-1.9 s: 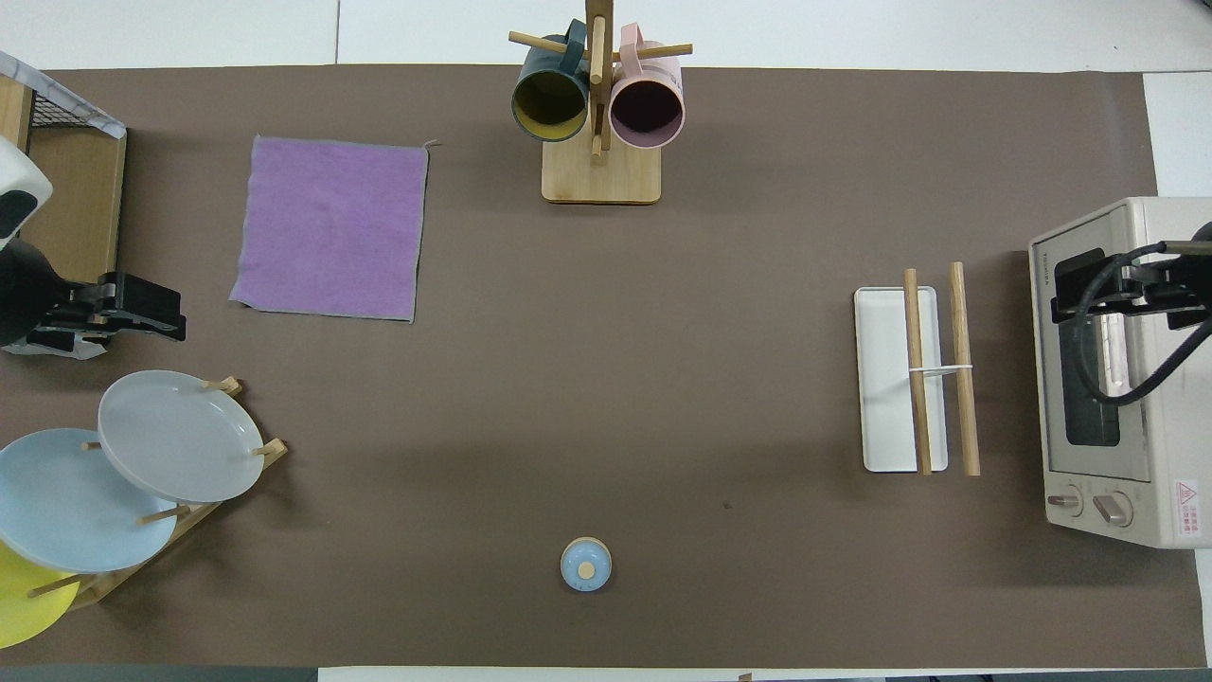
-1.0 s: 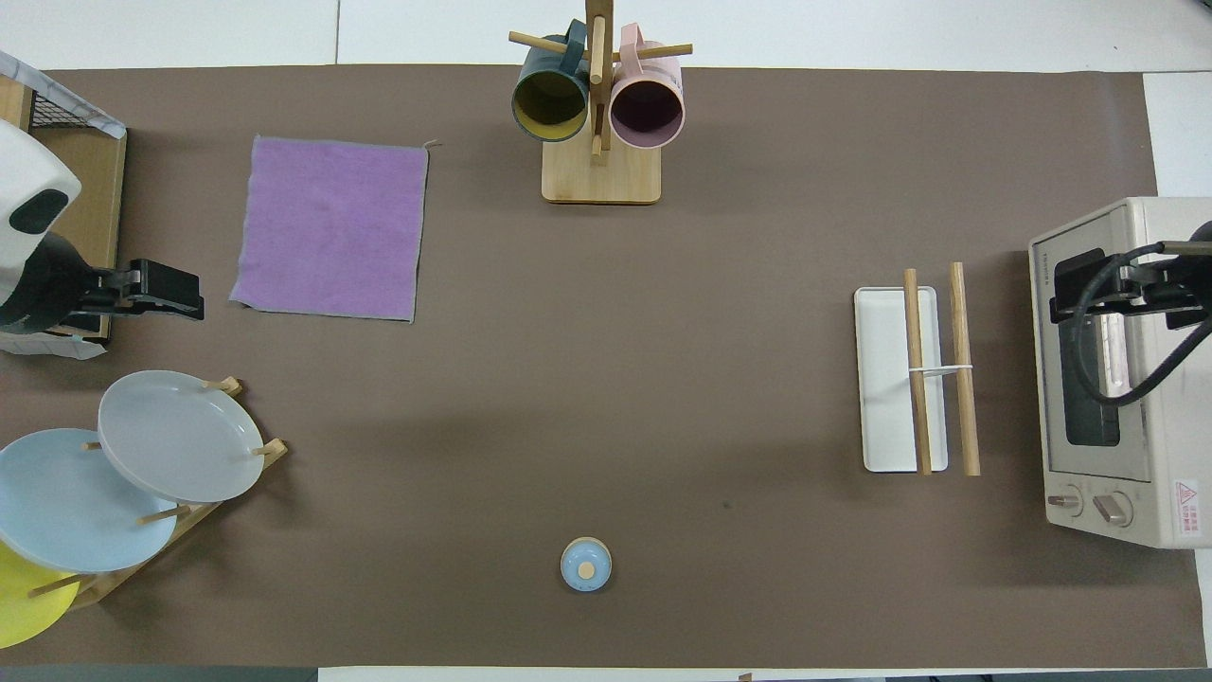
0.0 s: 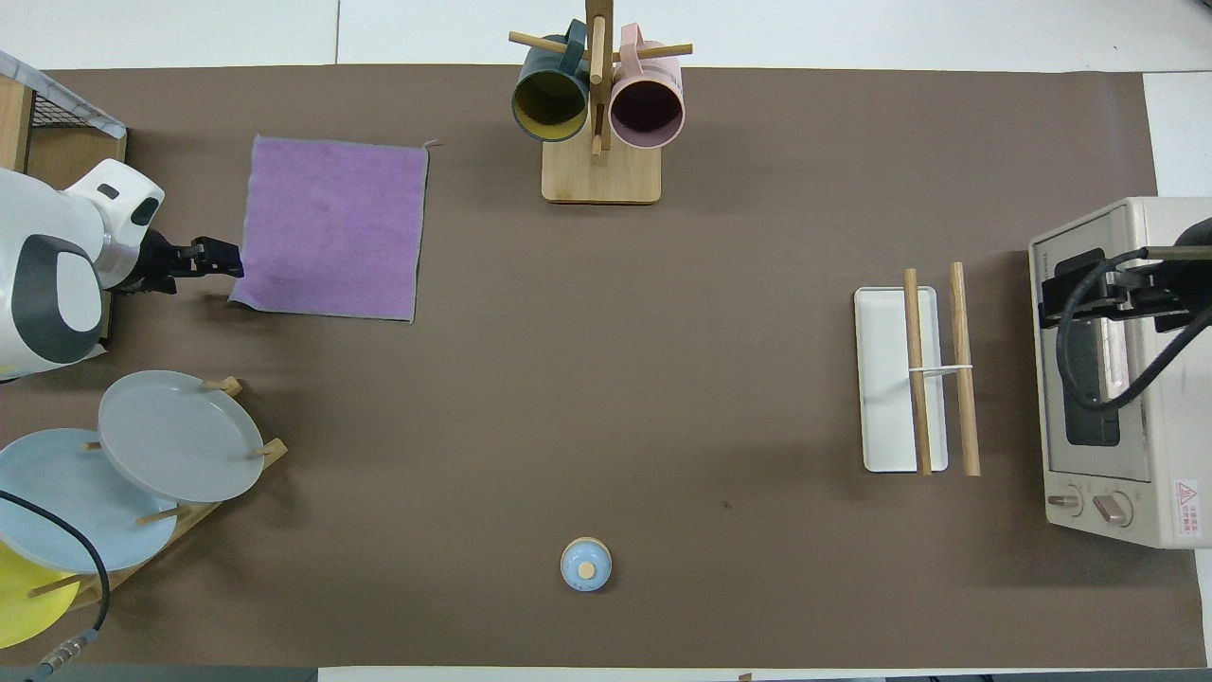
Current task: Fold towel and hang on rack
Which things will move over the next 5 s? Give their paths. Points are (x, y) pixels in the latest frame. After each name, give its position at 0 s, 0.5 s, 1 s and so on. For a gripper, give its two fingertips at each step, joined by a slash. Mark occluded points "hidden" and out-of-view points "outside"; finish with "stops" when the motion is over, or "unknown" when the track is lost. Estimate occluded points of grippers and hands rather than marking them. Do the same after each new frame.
purple and grey towel: (333, 227) (333, 227) (333, 227) (333, 227) (334, 227) (344, 230) (375, 245) (405, 260) stops
robot's left gripper: (243, 268)/(183, 285) (253, 272)/(207, 288) (258, 282)/(227, 294) (247, 288)/(240, 291) (246, 288)/(245, 289) (279, 274)/(277, 274) (431, 317)/(429, 316) (439, 316)/(410, 316) (396, 280)/(333, 293) (399, 301)/(349, 313) (402, 303)/(370, 310)
robot's right gripper: (1148, 318)/(1041, 316) (1051, 320)/(956, 324) (968, 326)/(889, 319) (882, 343)/(825, 299) (856, 347)/(812, 280) (849, 349)/(807, 280) (847, 352)/(806, 283) (847, 348)/(807, 279) (847, 348)/(807, 279) (838, 352)/(797, 284) (838, 352)/(797, 284)

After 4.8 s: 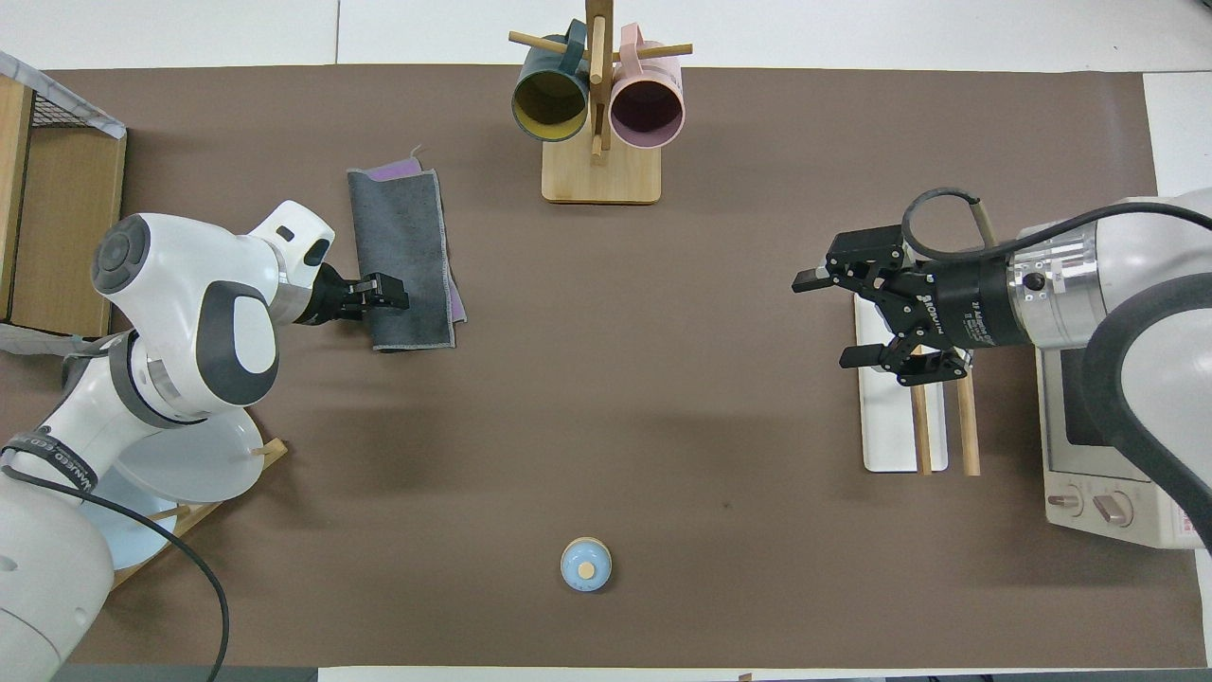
purple and grey towel: (405, 260) (405, 260) (405, 260) (403, 261) (425, 278) (467, 308) (484, 319) (500, 330) (502, 332) (507, 334) (566, 344)
robot's left gripper: (403, 300)/(359, 311) (392, 309)/(388, 310) (393, 302)/(389, 304) (377, 257)/(374, 261) (422, 268)/(420, 275) (495, 299)/(495, 305) (511, 297)/(512, 304) (512, 297)/(513, 304) (518, 301)/(520, 308) (517, 295)/(521, 314) (474, 240)/(471, 335)
robot's right gripper: (838, 352)/(797, 284) (838, 352)/(797, 284) (838, 352)/(797, 283) (823, 350)/(784, 275) (719, 349)/(699, 253) (592, 369)/(594, 265) (532, 378)/(535, 280) (542, 349)/(544, 259) (524, 311)/(524, 285) (523, 303)/(523, 301) (574, 335)/(573, 333)

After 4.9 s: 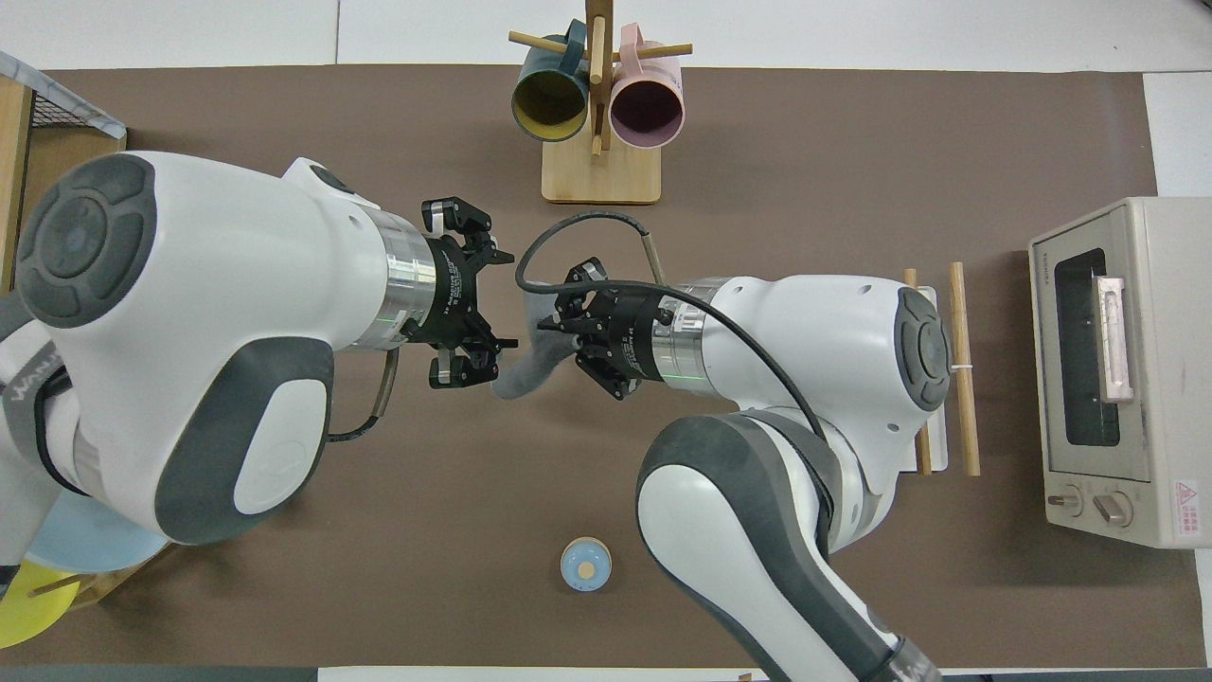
purple and grey towel: (538, 341) (686, 359) (835, 377) (919, 381) (956, 376) (949, 379) (936, 383) (930, 383) stops
robot's left gripper: (494, 255)/(496, 337) (351, 216)/(320, 303) (242, 240)/(173, 294) (199, 323)/(106, 336) (175, 322)/(72, 328) stops
robot's right gripper: (546, 324)/(545, 323) (721, 327)/(720, 326) (879, 352)/(877, 351) (987, 352)/(985, 351) (1027, 354)/(1025, 354) (1025, 370)/(1023, 370) (1054, 368)/(1012, 369) (1119, 324)/(1029, 330) (1155, 301)/(1052, 316) (1129, 316)/(1026, 328) (1136, 321)/(1032, 328)

